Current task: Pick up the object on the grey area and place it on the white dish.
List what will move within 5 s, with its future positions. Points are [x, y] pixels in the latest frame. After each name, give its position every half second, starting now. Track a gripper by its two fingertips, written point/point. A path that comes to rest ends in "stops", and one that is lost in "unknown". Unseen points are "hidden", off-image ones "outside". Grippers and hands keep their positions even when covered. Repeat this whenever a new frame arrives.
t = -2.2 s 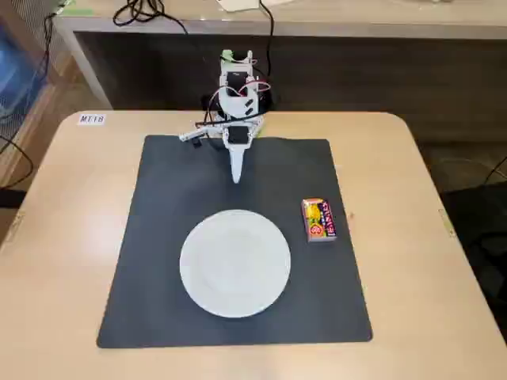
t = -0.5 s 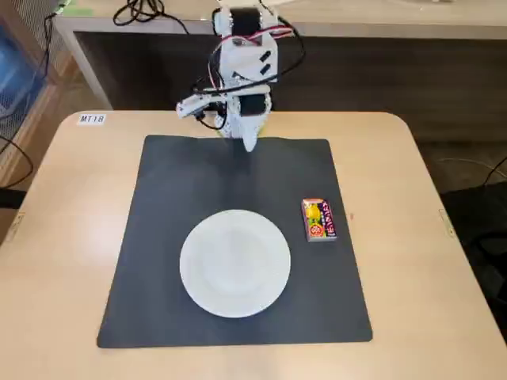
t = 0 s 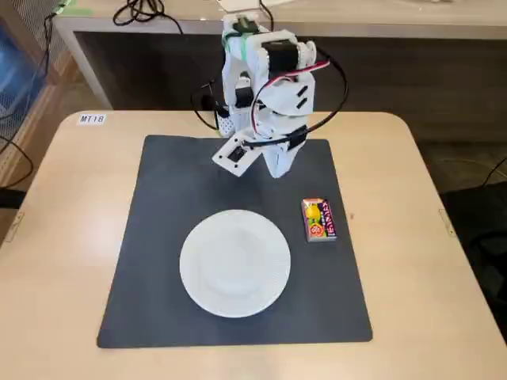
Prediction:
gripper: [285, 172]/[285, 172] [315, 186]/[315, 186] [326, 194]/[326, 194] [325, 198]/[325, 210] [316, 191]/[318, 219] [309, 195]/[310, 233] [308, 202]/[310, 239] [308, 207]/[310, 242] [310, 211]/[312, 236] [311, 211]/[313, 235] [314, 210]/[316, 238]

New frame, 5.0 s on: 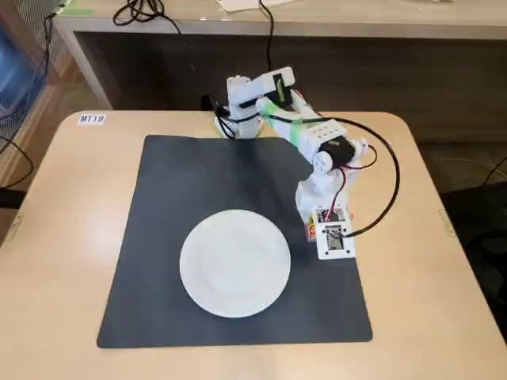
colorful candy box: [320, 221] [319, 221] [318, 222] [314, 224] [300, 228] [271, 237] [239, 246] [244, 253] stops
gripper: [314, 210]/[316, 238] [311, 208]/[313, 239] [306, 210]/[307, 231] [307, 211]/[307, 230] [300, 216]/[298, 234] [263, 226]/[254, 244] [244, 236]/[233, 253] [243, 237]/[214, 271] [240, 219]/[237, 219] [250, 75]/[250, 75] [252, 153]/[252, 153]

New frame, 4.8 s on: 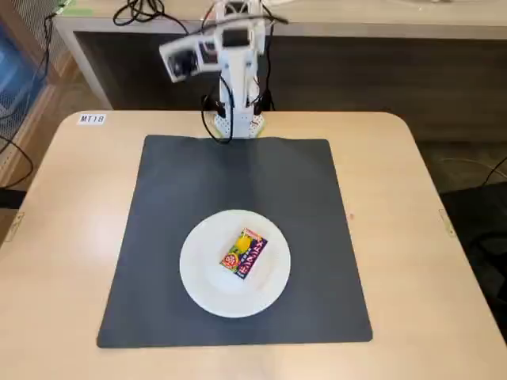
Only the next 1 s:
gripper: [249, 115]/[249, 115] [252, 176]/[252, 176] [251, 181]/[251, 181]

